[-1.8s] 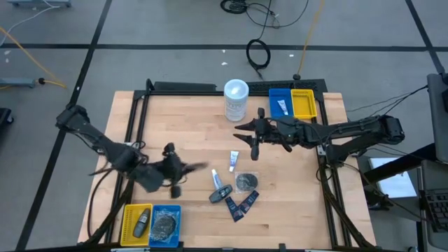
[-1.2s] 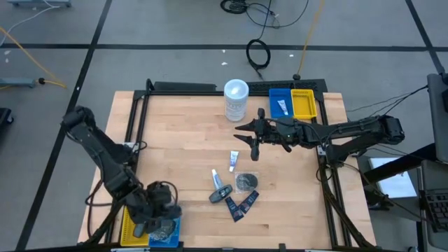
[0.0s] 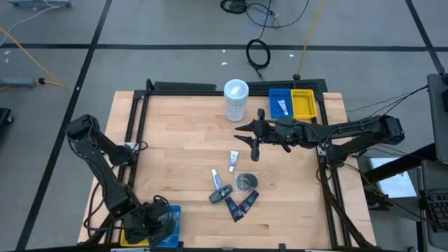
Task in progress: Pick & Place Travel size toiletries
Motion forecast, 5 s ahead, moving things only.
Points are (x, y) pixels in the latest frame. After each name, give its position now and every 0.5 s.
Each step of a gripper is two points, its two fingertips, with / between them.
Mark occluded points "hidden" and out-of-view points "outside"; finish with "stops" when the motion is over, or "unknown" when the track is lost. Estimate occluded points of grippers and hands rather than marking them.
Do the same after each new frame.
robot's left gripper: (163, 232)/(164, 234) (160, 228)/(162, 233) (165, 204)/(167, 208) (191, 175)/(192, 180) (210, 169)/(208, 174) (214, 166)/(211, 173) (216, 171)/(213, 177) (218, 169)/(216, 175) (221, 170)/(223, 176) (224, 172)/(226, 177) (224, 176)/(226, 181)
robot's right gripper: (235, 136)/(236, 130) (235, 137)/(236, 131) (244, 159)/(244, 154) (243, 165)/(243, 159) stops

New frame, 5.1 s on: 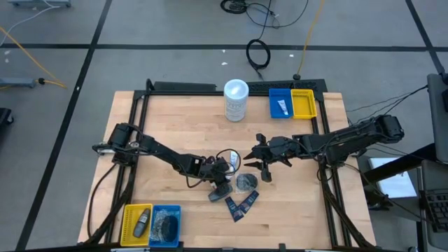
small white toothpaste tube: (221, 179) (221, 178) (223, 172) (225, 163) (227, 162) (230, 161) (230, 161) (230, 162) (231, 161) (237, 155) (255, 133)
robot's left gripper: (224, 176)/(226, 181) (225, 178)/(225, 179) (229, 174)/(229, 174) (230, 160)/(230, 160) (232, 159)/(232, 160) (233, 159)/(233, 160) (233, 160)/(233, 160) (233, 160)/(234, 161) (233, 160)/(233, 162) (228, 155)/(231, 165) (218, 153)/(221, 162)
robot's right gripper: (244, 165)/(244, 160) (244, 165)/(244, 160) (245, 165)/(244, 160) (241, 163)/(241, 158) (236, 160)/(236, 155) (234, 162)/(234, 153) (233, 163)/(232, 155) (233, 160)/(232, 158) (233, 161)/(233, 158) (238, 159)/(238, 156) (257, 133)/(258, 130)

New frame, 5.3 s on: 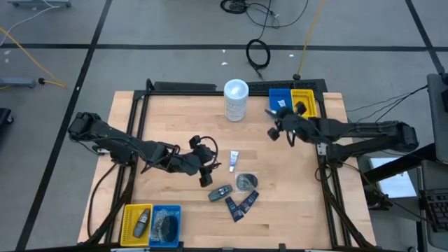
small white toothpaste tube: (270, 112) (276, 101) (278, 103) (278, 105) stops
small white toothpaste tube: (233, 160) (233, 160) (233, 160) (233, 160) (233, 160) (233, 160) (233, 160) (234, 160) (234, 159) (234, 160) (234, 151)
robot's left gripper: (218, 154)/(221, 163) (219, 154)/(222, 163) (219, 154)/(222, 163) (219, 154)/(222, 162) (229, 159)/(233, 166) (232, 163)/(237, 169) (229, 162)/(234, 167) (228, 164)/(234, 168) (228, 164)/(233, 169) (228, 166)/(229, 167) (228, 159)/(229, 160)
robot's right gripper: (273, 114)/(275, 112) (282, 103)/(284, 102) (282, 101)/(285, 100) (280, 102)/(287, 100) (273, 105)/(279, 102) (271, 104)/(277, 101) (271, 104)/(277, 101) (271, 104)/(277, 101) (271, 105)/(277, 102) (271, 105)/(277, 102) (259, 115)/(264, 110)

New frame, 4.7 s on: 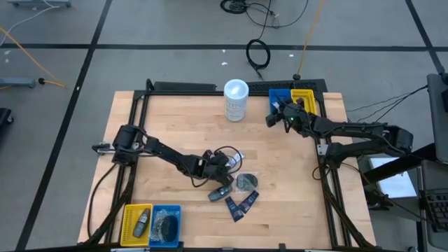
small white toothpaste tube: (234, 160) (234, 145) (233, 137) (234, 136) (234, 136) (234, 136) (234, 138) (235, 137) (248, 124) (261, 114) (273, 105)
robot's left gripper: (227, 166)/(228, 167) (227, 151)/(228, 152) (225, 141)/(226, 142) (227, 140)/(228, 141) (227, 140)/(228, 141) (227, 140)/(228, 142) (227, 140)/(228, 142) (224, 136)/(230, 145) (220, 136)/(227, 146) (225, 149)/(231, 160) (231, 164)/(234, 176)
robot's right gripper: (271, 105)/(277, 102) (252, 121)/(255, 116) (248, 131)/(248, 126) (248, 133)/(247, 128) (243, 132)/(244, 127) (243, 132)/(243, 131) (243, 132)/(243, 132) (244, 133)/(244, 133) (255, 123)/(255, 123) (278, 107)/(278, 107) (284, 101)/(284, 101)

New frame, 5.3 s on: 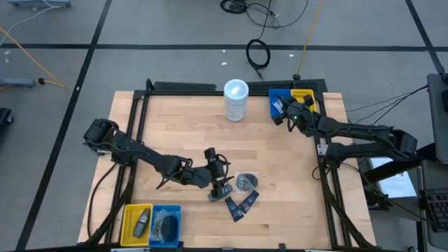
small white toothpaste tube: (281, 99) (280, 100) (279, 101) (278, 102) (278, 102) (278, 102) (276, 103) stops
robot's left gripper: (231, 164)/(234, 176) (231, 164)/(233, 177) (230, 166)/(232, 178) (227, 178)/(227, 191) (212, 186)/(214, 197) (211, 186)/(214, 195) (210, 188)/(213, 197) (214, 190)/(216, 199) (218, 184)/(219, 195) (219, 187)/(219, 198) (221, 188)/(221, 198)
robot's right gripper: (284, 100)/(284, 100) (282, 101)/(285, 99) (276, 105)/(281, 102) (257, 133)/(259, 128) (256, 138)/(258, 132) stops

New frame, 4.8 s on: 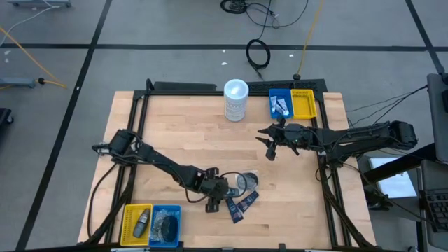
gray roll-on deodorant: (227, 193) (227, 193) (219, 183) (186, 190) (160, 206) (136, 218) (129, 218) (131, 218) (136, 218) stops
robot's left gripper: (222, 188)/(222, 199) (221, 189)/(220, 197) (215, 179)/(214, 188) (182, 187)/(181, 196) (154, 198)/(154, 207) (132, 212)/(133, 221) (121, 218)/(124, 227) (120, 212)/(126, 224) (126, 209)/(134, 220) (166, 188)/(171, 198) (212, 185)/(211, 197)

